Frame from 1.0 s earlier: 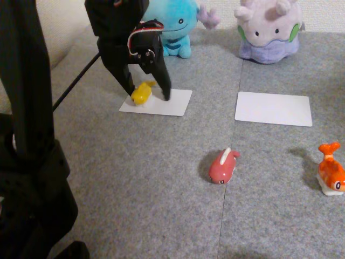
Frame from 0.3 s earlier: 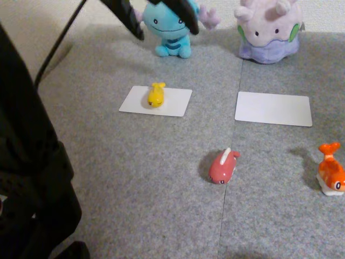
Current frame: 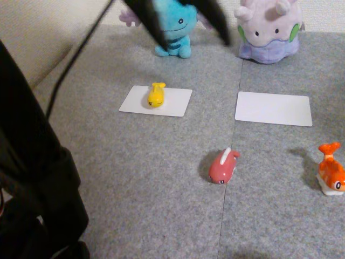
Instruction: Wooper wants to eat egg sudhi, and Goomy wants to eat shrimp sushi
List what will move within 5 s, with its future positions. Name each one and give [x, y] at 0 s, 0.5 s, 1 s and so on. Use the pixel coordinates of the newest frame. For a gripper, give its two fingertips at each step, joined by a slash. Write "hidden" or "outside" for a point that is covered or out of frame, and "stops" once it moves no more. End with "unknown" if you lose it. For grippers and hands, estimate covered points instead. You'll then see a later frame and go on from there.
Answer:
orange fish toy: [332, 172] [332, 172] [334, 179] [334, 179] [334, 179] [334, 179] [333, 189] [323, 189] [304, 163] [296, 138] [288, 113]
gripper: [173, 54]/[211, 53] [254, 157]/[299, 162] [279, 179]/[325, 185] [298, 156]/[342, 144] [306, 173]/[339, 158] [320, 196]/outside [316, 204]/[325, 200] [315, 206]/[321, 205] [265, 132]/[271, 131] [282, 75]/[287, 74] [283, 107]/[288, 106]

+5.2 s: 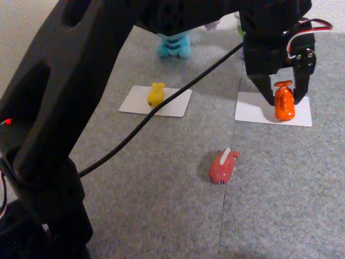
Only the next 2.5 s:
gripper: [282, 107]/[287, 106] [273, 105]/[284, 103] [268, 72]/[297, 68] outside [158, 17]/[192, 13] [120, 61]/[152, 57]

